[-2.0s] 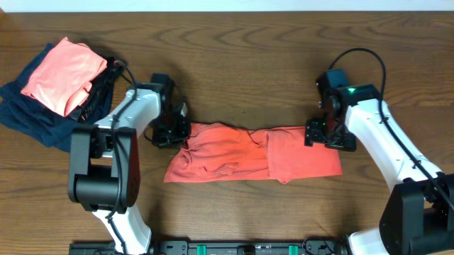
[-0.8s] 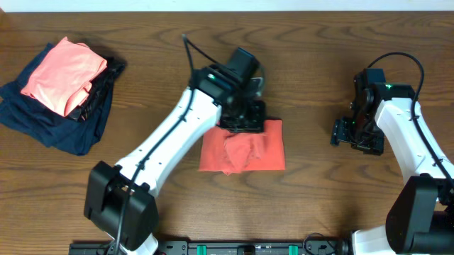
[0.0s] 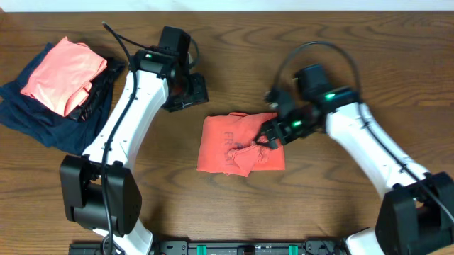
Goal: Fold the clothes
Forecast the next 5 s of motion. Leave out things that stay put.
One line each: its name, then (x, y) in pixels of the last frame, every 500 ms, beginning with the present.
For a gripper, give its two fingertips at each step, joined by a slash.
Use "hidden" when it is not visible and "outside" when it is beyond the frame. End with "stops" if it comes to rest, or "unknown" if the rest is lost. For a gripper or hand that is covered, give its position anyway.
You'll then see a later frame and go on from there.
red printed t-shirt: (241, 144) (241, 144) (241, 144) (241, 145) (241, 145) (242, 145) (244, 144) (244, 144) (251, 137) (253, 134) (253, 134)
robot's left gripper: (186, 103)/(205, 98) (193, 109)/(211, 106) (203, 125)/(203, 125) (200, 125)/(202, 125) (200, 125)/(202, 125) (200, 126)/(202, 126) (194, 119)/(203, 118) (209, 107)/(220, 106) (206, 138)/(207, 138) (197, 122)/(212, 120) (225, 102)/(244, 105)
robot's right gripper: (252, 142)/(271, 133) (239, 160)/(252, 151) (288, 149)/(288, 149) (231, 164)/(242, 159) (231, 159)/(242, 154) (275, 156)/(279, 155) (298, 143)/(307, 144) (262, 157)/(273, 156) (276, 134)/(284, 133) (284, 128)/(299, 125) (298, 125)/(331, 122)

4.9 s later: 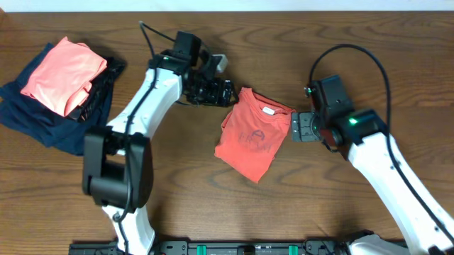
red printed t-shirt: (253, 134) (253, 134) (246, 127) (148, 64) (89, 50) (69, 57) (66, 61) (69, 65) (70, 72) (71, 75) (64, 73)
robot's left gripper: (220, 99)/(240, 101) (241, 115)/(255, 117) (235, 104)/(236, 104) (129, 37)/(132, 37) (64, 39)/(67, 38) (6, 84)/(32, 59) outside/(7, 67) (41, 43)/(68, 21) (71, 94)/(87, 69) (70, 92)/(81, 66) (96, 29)/(123, 17)
robot's right gripper: (296, 124)/(328, 121) (301, 131)/(334, 129) (303, 133)/(334, 131) (303, 135)/(334, 132) (304, 136)/(335, 134) (307, 144)/(338, 141) (302, 140)/(339, 136) (297, 130)/(335, 127) (297, 135)/(334, 132) (298, 138)/(335, 134) (294, 126)/(331, 123)

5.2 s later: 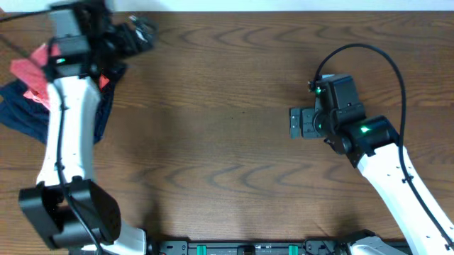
robot's left gripper: (135, 47)/(164, 38) (145, 140)/(181, 137) (142, 149)/(180, 147) (122, 162)/(162, 162) (123, 173)/(163, 173) (124, 189)/(163, 187) (124, 189)/(163, 188) (124, 189)/(163, 188) (124, 189)/(163, 188) (109, 188)/(147, 176) (119, 157)/(152, 148)
robot's right gripper: (291, 114)/(328, 111) (318, 137)/(352, 147) (326, 147)/(361, 154) (331, 171)/(367, 179) (330, 179)/(366, 188) (335, 163)/(373, 167) (324, 143)/(365, 137) (322, 146)/(362, 138) stops

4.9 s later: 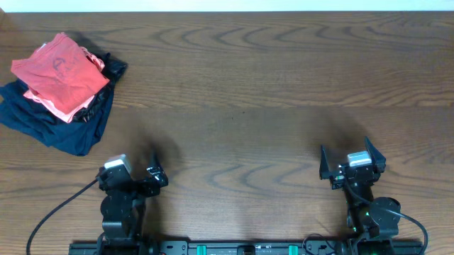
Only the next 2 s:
robot's left gripper: (120, 163)/(154, 153) (116, 148)/(151, 141) stops

